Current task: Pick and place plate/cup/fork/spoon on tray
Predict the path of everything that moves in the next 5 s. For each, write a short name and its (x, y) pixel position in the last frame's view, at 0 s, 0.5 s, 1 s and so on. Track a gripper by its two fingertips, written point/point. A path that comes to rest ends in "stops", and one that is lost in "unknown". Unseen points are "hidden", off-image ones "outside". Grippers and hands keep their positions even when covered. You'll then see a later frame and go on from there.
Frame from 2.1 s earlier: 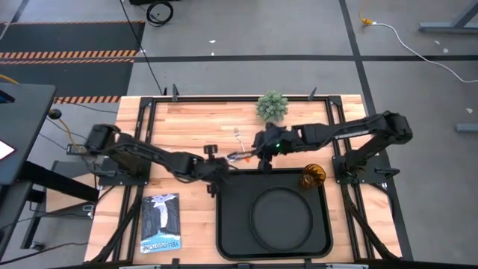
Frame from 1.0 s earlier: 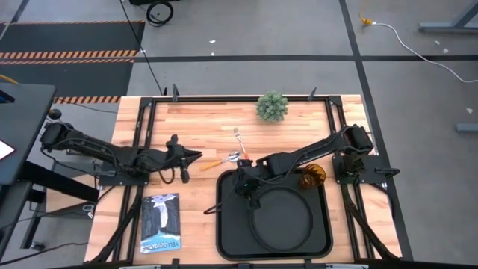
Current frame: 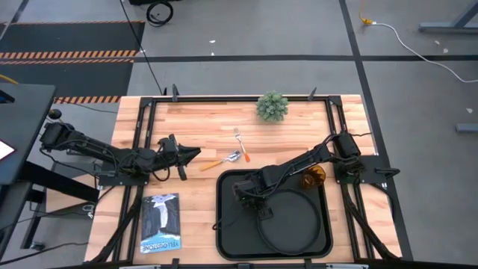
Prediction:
robot's left gripper: (200, 149)/(201, 150) (200, 148)/(201, 150) (200, 148)/(201, 150) (199, 146)/(200, 148) (196, 139)/(197, 141) (194, 136)/(195, 138) (194, 135)/(195, 137) (194, 134)/(195, 135) (194, 134)/(195, 136) (196, 141)/(197, 142) (196, 141)/(197, 143)
robot's right gripper: (255, 208)/(253, 202) (254, 206)/(252, 201) (244, 178)/(244, 172) (243, 146)/(246, 142) (241, 132)/(245, 128) (235, 132)/(239, 129) (235, 132)/(238, 129) (237, 138)/(240, 135) (233, 139)/(236, 136) (238, 142)/(243, 137) (238, 143)/(244, 138)

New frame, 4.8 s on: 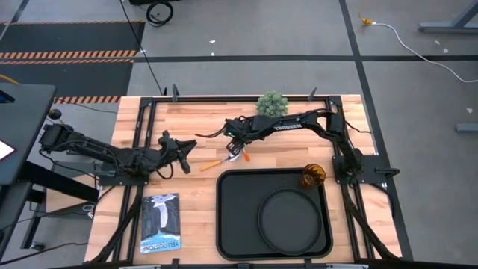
fork with orange handle: (242, 145) (242, 145) (242, 145) (242, 145) (244, 144) (246, 143) (245, 142) (245, 146) (248, 155) (252, 157) (254, 169)
robot's right gripper: (237, 142)/(243, 136) (238, 144)/(243, 139) (239, 145)/(244, 141) (240, 145)/(244, 141) (242, 144)/(244, 143) (243, 144)/(244, 144) (243, 143)/(243, 142) (242, 145)/(242, 145) (244, 155)/(244, 155) (248, 157)/(248, 156) (250, 168)/(250, 168)

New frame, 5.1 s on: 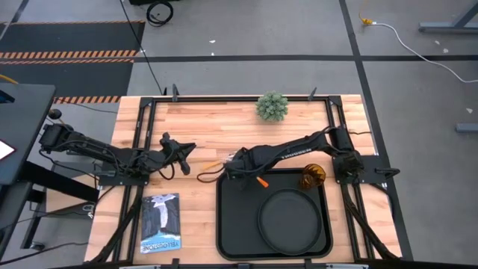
fork with orange handle: (254, 173) (249, 188) (244, 195) (244, 204) (242, 211) (245, 213) (249, 214) (251, 217) stops
robot's right gripper: (250, 172)/(250, 172) (245, 185)/(245, 185) (242, 191)/(242, 191) (243, 199)/(244, 199) (242, 206)/(242, 206) (246, 211)/(246, 211) (248, 210)/(248, 210) (249, 214)/(250, 214) (250, 215)/(250, 215) (250, 216)/(252, 216) (239, 210)/(241, 208)

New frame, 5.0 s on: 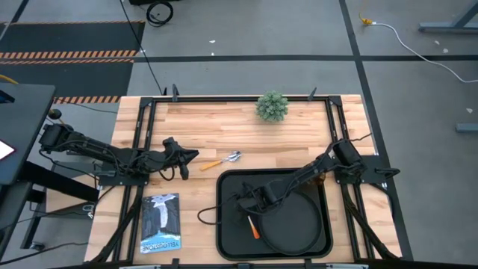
robot's right gripper: (239, 210)/(241, 208) (229, 195)/(229, 193) (231, 195)/(231, 193) (232, 197)/(232, 197) (236, 197)/(236, 197) (242, 196)/(242, 196) (242, 188)/(242, 188) (245, 172)/(245, 172) (247, 165)/(247, 165) (249, 160)/(249, 160) (250, 155)/(250, 155)

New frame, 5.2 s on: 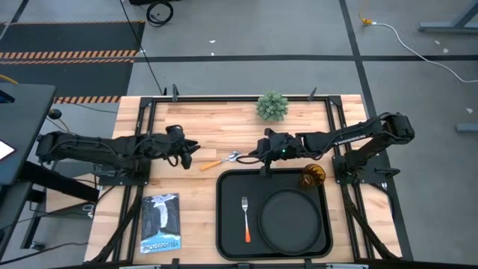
robot's left gripper: (198, 143)/(201, 146) (203, 148)/(205, 151) (205, 150)/(208, 154) (206, 147)/(208, 151) (209, 143)/(211, 147) (214, 153)/(217, 157) (218, 157)/(220, 162) (225, 154)/(227, 161) (224, 153)/(226, 160) (223, 157)/(225, 164) (220, 159)/(221, 163)
robot's right gripper: (249, 155)/(249, 155) (248, 155)/(248, 154) (248, 157)/(248, 157) (247, 159)/(247, 159) (249, 158)/(249, 158) (255, 148)/(255, 148) (260, 144)/(260, 143) (259, 147)/(259, 147) stops

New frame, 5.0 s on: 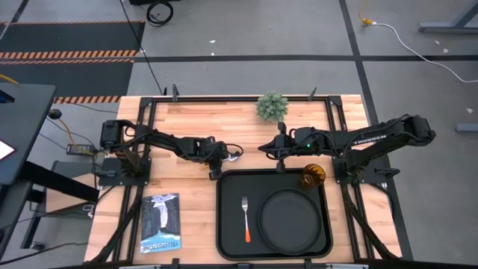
spoon with yellow handle: (221, 160) (223, 159) (225, 159) (230, 166) (239, 184) (246, 192) (252, 198) (247, 205) (236, 212) (235, 214) (234, 215)
robot's left gripper: (220, 159)/(221, 163) (220, 159)/(221, 161) (225, 154)/(226, 156) (231, 164)/(232, 165) (238, 182)/(239, 183) (257, 191)/(258, 192) (262, 198)/(264, 199) (246, 208)/(248, 208) (236, 212)/(239, 212) stops
robot's right gripper: (258, 149)/(258, 149) (258, 149)/(258, 149) (259, 158)/(259, 158) (260, 163)/(260, 163) (271, 187)/(271, 187) (284, 204)/(284, 204) (289, 209)/(289, 208) stops

